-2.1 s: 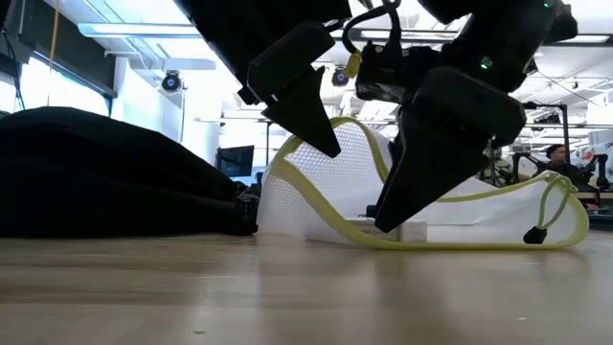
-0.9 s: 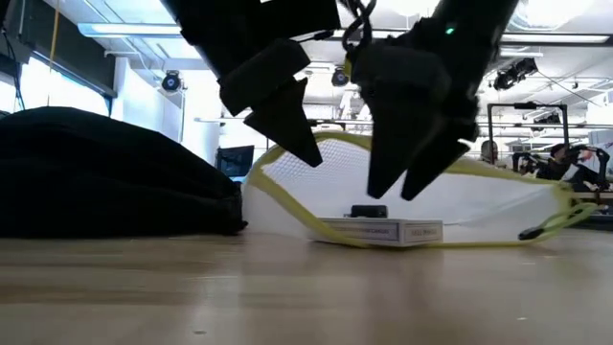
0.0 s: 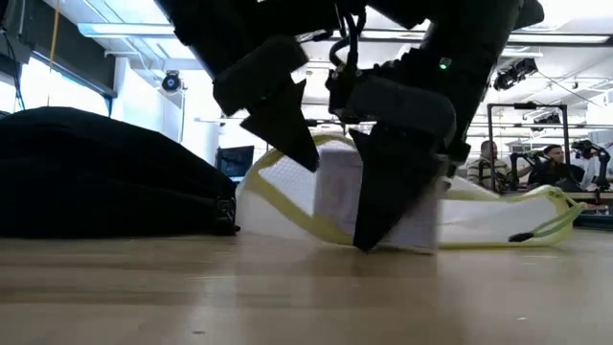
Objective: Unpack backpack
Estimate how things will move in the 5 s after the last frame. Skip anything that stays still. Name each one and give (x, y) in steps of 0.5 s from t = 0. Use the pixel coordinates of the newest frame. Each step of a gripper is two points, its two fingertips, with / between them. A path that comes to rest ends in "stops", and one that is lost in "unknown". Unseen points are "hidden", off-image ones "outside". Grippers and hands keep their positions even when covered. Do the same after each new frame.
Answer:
white mesh pouch with yellow trim: (393, 199) (407, 198) (431, 190) (429, 189) (423, 196) (414, 196) (411, 194) (409, 192) (407, 190) (411, 189) (413, 188)
box of playing cards: (377, 199) (397, 201) (442, 141) (429, 143) (422, 179) (430, 198) (417, 181) (399, 156) (381, 130) hidden hidden
black wall charger: hidden hidden (430, 225) (431, 224) hidden hidden hidden hidden (388, 218) (393, 218) (398, 218)
robot's right gripper: (368, 266)/(390, 254) (385, 252)/(396, 246) (432, 162)/(431, 172) (384, 195)/(387, 197) (383, 199)/(384, 203) (363, 195)/(368, 197) (364, 185)/(365, 187) (406, 67)/(407, 67) (340, 144)/(343, 144) (336, 185)/(340, 188) (329, 168)/(343, 175)

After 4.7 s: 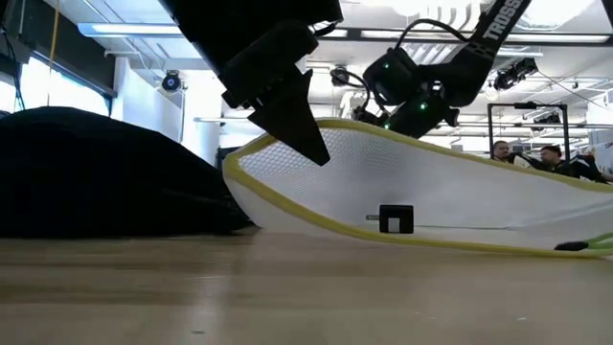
white mesh pouch with yellow trim: (412, 189) (413, 188) (415, 188) (417, 187) (372, 187) (359, 183) (350, 182) (333, 187) (326, 189) (337, 186) (345, 187)
black wall charger: (396, 218) (399, 218) (403, 218) (406, 218) hidden hidden hidden hidden hidden (329, 218) (362, 217)
robot's left gripper: (326, 160)/(326, 160) (325, 160)/(325, 160) (327, 154)/(327, 154) (337, 142)/(337, 142) (343, 133)/(343, 133) (332, 121)/(332, 121) (330, 116)/(330, 116) (330, 121)/(330, 121) (328, 124)/(328, 124) (323, 126)/(323, 126) (321, 126)/(321, 126)
robot's right gripper: (333, 183)/(339, 186) (331, 135)/(345, 144) (404, 51)/(398, 73) (360, 143)/(373, 151) (383, 197)/(399, 196) (366, 230)/(388, 226) (353, 224)/(379, 218) (326, 224)/(350, 219) (321, 225)/(322, 225) (340, 210)/(340, 210) (382, 209)/(382, 209)

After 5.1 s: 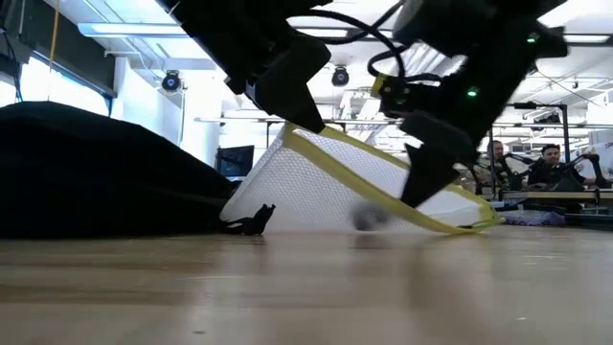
white mesh pouch with yellow trim: (347, 188) (350, 190) (350, 189) (349, 188) (347, 189) (348, 190) (348, 193) (369, 214) (372, 217) stops
black wall charger: (370, 217) (399, 215) (397, 217) (395, 219) (400, 219) (404, 219) (407, 189) (397, 78) (453, 175) (475, 211) (477, 213)
robot's left gripper: (321, 126)/(321, 126) (322, 129)/(322, 129) (322, 130)/(322, 130) (323, 132)/(323, 132) (322, 133)/(322, 133) (322, 134)/(322, 134) (322, 134)/(322, 134) (322, 192)/(322, 192) (329, 205)/(329, 205) stops
robot's right gripper: (400, 213)/(400, 213) (431, 222)/(431, 221) (432, 230)/(437, 220) (394, 204)/(402, 196) (386, 219)/(395, 212) (406, 233)/(409, 228) (415, 200)/(414, 202) (395, 89)/(401, 93) (465, 192)/(477, 191) (461, 206)/(488, 202) (433, 191)/(455, 186)

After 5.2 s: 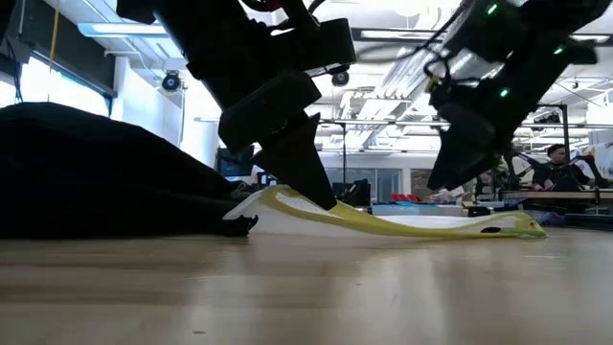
white mesh pouch with yellow trim: (374, 218) (371, 210) (371, 203) (373, 199) (380, 205) (388, 213) (393, 212) (395, 221) stops
robot's left gripper: (331, 204)/(331, 204) (332, 180)/(332, 180) (334, 135)/(334, 135) (335, 138)/(335, 138) (294, 176)/(296, 184) (305, 115)/(311, 123) (345, 132)/(354, 138) (382, 149)/(392, 149) (387, 220)/(391, 220) (380, 222)/(383, 222) (380, 223)/(382, 223)
robot's right gripper: (430, 188)/(446, 189) (440, 163)/(434, 166) (401, 147)/(425, 150) (413, 177)/(440, 179) (418, 209)/(444, 210) (407, 212)/(432, 220) (406, 214)/(429, 221) (426, 202)/(450, 209) (425, 205)/(447, 219) (408, 188)/(425, 199) (412, 190)/(413, 191)

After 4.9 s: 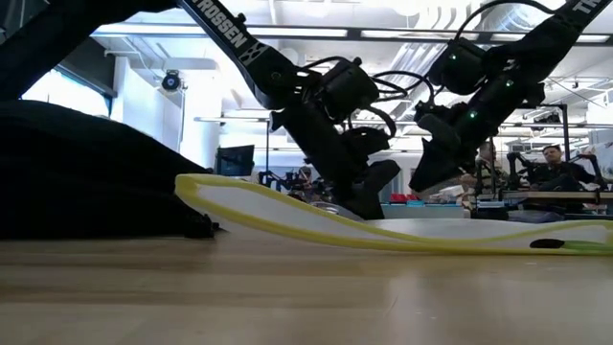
blue and white pill organizer: (412, 215) (407, 215) (405, 215) (399, 215) (397, 215) (397, 215) (396, 214) (399, 208) (404, 199) stops
robot's left gripper: (379, 223)/(381, 223) (379, 223)/(381, 223) (379, 223)/(381, 223) (378, 223)/(380, 224) (377, 224)/(379, 225) (376, 225)/(378, 225) (371, 226)/(372, 226) (368, 226)/(370, 227) (365, 228)/(367, 229) stops
robot's right gripper: (410, 189)/(414, 191) (412, 206)/(412, 206) (402, 190)/(402, 190) (404, 198)/(404, 198) (404, 217)/(404, 217) (403, 172)/(403, 172) (423, 225)/(423, 225) (410, 204)/(414, 207) (416, 198)/(428, 207) (430, 203)/(441, 217) (422, 196)/(438, 214)

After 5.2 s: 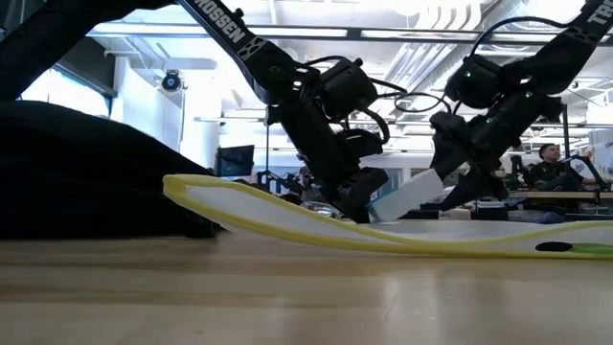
white mesh pouch with yellow trim: (387, 227) (387, 227) (387, 227) (389, 228) (393, 228) (394, 227) stops
blue and white pill organizer: (404, 197) (400, 207) (399, 215) (422, 212) (443, 202) (432, 181) (445, 149) (462, 125) (464, 128) (466, 130) (466, 132)
robot's left gripper: (362, 229)/(364, 230) (362, 229)/(364, 230) (365, 229)/(367, 230) (389, 224)/(390, 225) (387, 224)/(387, 224) (365, 186)/(365, 186) (341, 111)/(341, 111) (323, 207)/(297, 227) (328, 208)/(307, 231) (337, 197)/(321, 218) (316, 220)/(305, 235)
robot's right gripper: (421, 190)/(438, 209) (450, 203)/(468, 219) (435, 199)/(454, 221) (429, 205)/(450, 227) (389, 203)/(407, 226) (397, 193)/(403, 204) (411, 133)/(415, 145) (430, 127)/(435, 139) (431, 129)/(436, 141) (433, 132)/(438, 144) (434, 134)/(439, 146)

